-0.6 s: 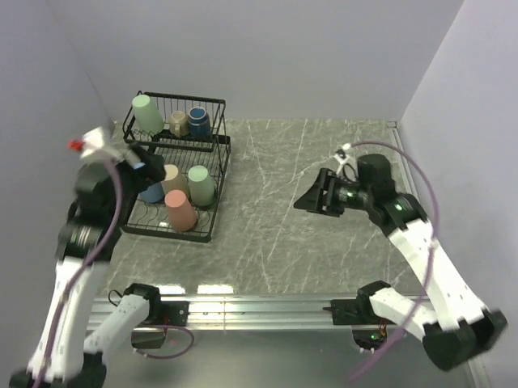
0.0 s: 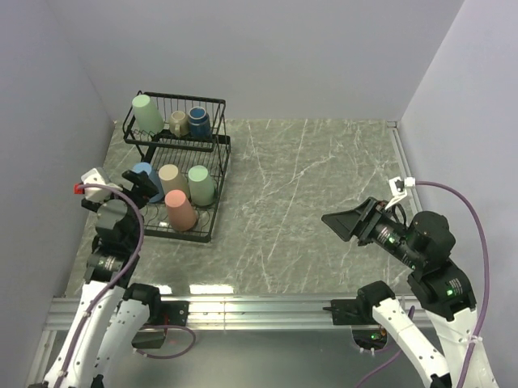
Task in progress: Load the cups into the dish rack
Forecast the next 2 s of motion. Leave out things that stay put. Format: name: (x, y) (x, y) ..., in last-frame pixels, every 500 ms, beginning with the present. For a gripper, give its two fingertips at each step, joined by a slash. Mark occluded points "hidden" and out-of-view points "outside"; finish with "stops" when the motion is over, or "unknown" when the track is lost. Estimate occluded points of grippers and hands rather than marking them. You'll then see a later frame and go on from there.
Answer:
salmon pink cup: (180, 210) (189, 207) stops
robot's left gripper: (116, 189)/(143, 172) (124, 215)/(147, 199) (128, 204)/(152, 190) stops
robot's right gripper: (323, 214)/(334, 215) (338, 227)/(351, 227) (334, 218)/(347, 221) (330, 214)/(343, 219) (329, 216)/(343, 220)

